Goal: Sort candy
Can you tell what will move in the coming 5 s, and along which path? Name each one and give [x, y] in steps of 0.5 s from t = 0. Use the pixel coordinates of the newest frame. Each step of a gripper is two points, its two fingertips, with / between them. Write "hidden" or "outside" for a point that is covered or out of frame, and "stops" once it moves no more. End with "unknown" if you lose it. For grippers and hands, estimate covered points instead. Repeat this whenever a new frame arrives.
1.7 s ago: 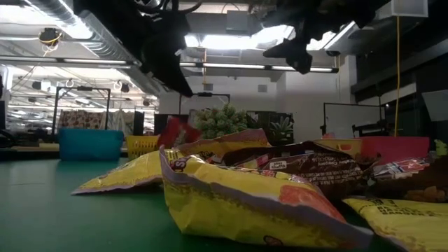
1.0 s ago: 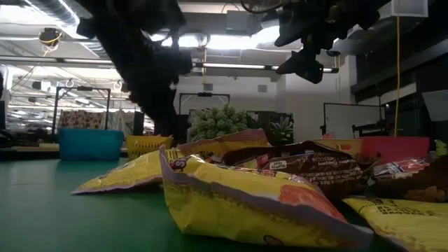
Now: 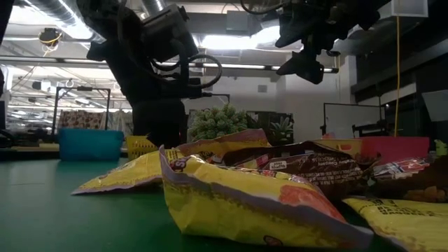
pink candy in clear wrapper: hidden hidden hidden hidden hidden hidden hidden hidden hidden [313, 92] [333, 100]
robot's left gripper: [176, 173]/[176, 174] [180, 125]/[180, 125] [159, 117]/[159, 118] [153, 118]/[160, 119] [161, 117]/[168, 118] [164, 116]/[171, 117] stops
robot's right gripper: [278, 45]/[279, 72] [280, 42]/[280, 70] [288, 56]/[286, 87] [327, 85]/[314, 110] [350, 108]/[327, 131] [320, 120]/[300, 132] [329, 165]/[306, 167] [324, 185]/[305, 182] [319, 151]/[309, 152] [319, 105]/[314, 105] [356, 104]/[357, 103]

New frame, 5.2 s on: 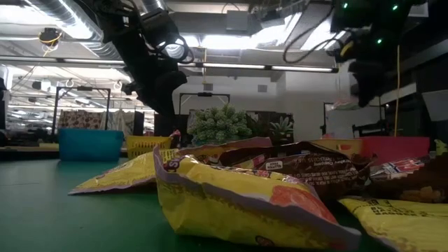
pink candy in clear wrapper: [346, 105] [355, 111] hidden hidden hidden hidden hidden hidden hidden hidden hidden
yellow candy packet: [133, 172] [133, 172] [133, 172] [133, 172] [132, 171] [131, 170] [131, 168] [144, 160] [189, 138] [222, 112] [194, 94]
robot's left gripper: [166, 115]/[173, 115] [166, 115]/[173, 115] [172, 114]/[178, 114] [195, 93]/[197, 83] [172, 80]/[168, 62] [162, 154]/[152, 150] [154, 175]/[148, 174] [166, 149]/[165, 148] [199, 122]/[199, 122] [250, 88]/[250, 88] [208, 75]/[208, 75]
robot's right gripper: [360, 107]/[363, 106] [369, 115]/[375, 114] [367, 115]/[378, 114] [363, 115]/[378, 115] [363, 115]/[378, 115] [363, 115]/[378, 115] [362, 115]/[378, 115] [362, 115]/[377, 116] [356, 108]/[372, 116] [343, 98]/[359, 112] [344, 98]/[361, 112]

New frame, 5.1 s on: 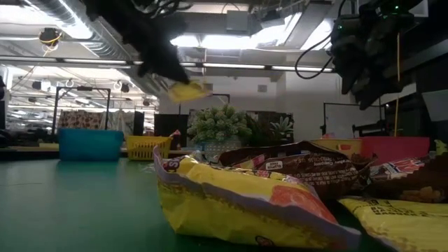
yellow candy packet: [189, 91] [181, 91] [208, 76] [280, 56] [323, 72] hidden hidden hidden hidden hidden hidden
robot's left gripper: [190, 82]/[190, 82] [163, 96]/[163, 96] [207, 60]/[207, 60] [269, 55]/[269, 55] [318, 61]/[318, 61] [318, 80]/[319, 79] [314, 73]/[322, 69] [289, 38]/[295, 34] [255, 16]/[257, 9] outside outside
robot's right gripper: [343, 95]/[360, 110] [349, 85]/[360, 104] [343, 76]/[349, 97] [329, 22]/[332, 49] outside/[326, 26] outside/[326, 26] outside/[332, 27] outside outside outside outside

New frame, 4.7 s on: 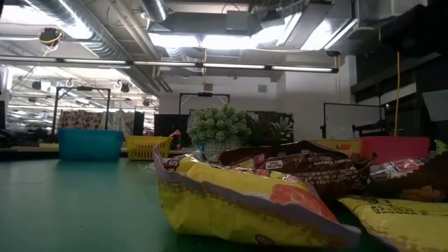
brown candy packet: [410, 180] [410, 174] [410, 168] [400, 172] [420, 172] stops
small dark wrapped candy: hidden hidden hidden hidden hidden hidden [378, 66] [361, 79] [351, 89] [355, 92] [357, 94]
robot's left gripper: outside outside outside outside outside outside outside outside [80, 50]/[72, 46] [21, 89]/[16, 88] outside
robot's right gripper: outside outside outside/[410, 189] outside/[430, 204] outside outside [443, 78]/[421, 83] [356, 85]/[356, 87] [357, 95]/[362, 96] [359, 96]/[365, 97] [357, 96]/[370, 99]

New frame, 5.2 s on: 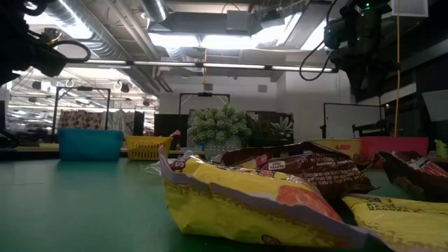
pale green wrapped candy: hidden hidden hidden hidden hidden hidden hidden hidden [82, 129] [113, 105] hidden
robot's left gripper: outside outside outside outside outside outside outside outside [119, 127]/[119, 127] [121, 100]/[121, 100] [108, 101]/[114, 104]
robot's right gripper: [355, 95]/[371, 99] [355, 95]/[371, 99] [355, 95]/[371, 99] [355, 95]/[371, 99] [355, 95]/[371, 99] [355, 95]/[371, 99] [354, 95]/[370, 99] [348, 90]/[364, 97] stops

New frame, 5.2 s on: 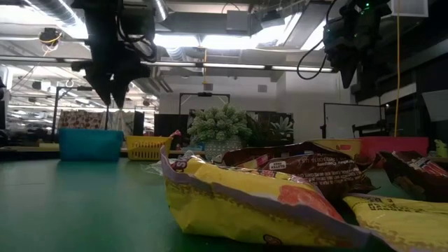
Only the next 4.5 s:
green candy in clear wrapper: [190, 160] [190, 160] [190, 160] [190, 160] [206, 154] [228, 136] [240, 83] [171, 78] [117, 88] hidden
robot's left gripper: [109, 104]/[119, 106] [166, 88]/[172, 80] [205, 105]/[201, 102] [198, 157]/[193, 164] [190, 165]/[188, 169] [219, 136]/[219, 136] [232, 75]/[232, 75] [142, 66]/[142, 66] [107, 83]/[107, 83] [92, 104]/[96, 107]
robot's right gripper: [345, 89]/[361, 97] [346, 89]/[361, 97] [346, 89]/[361, 97] [346, 89]/[361, 97] [346, 89]/[361, 97] [345, 89]/[361, 97] [338, 76]/[354, 89] [349, 47]/[354, 70] outside/[377, 27] outside/[411, 34]

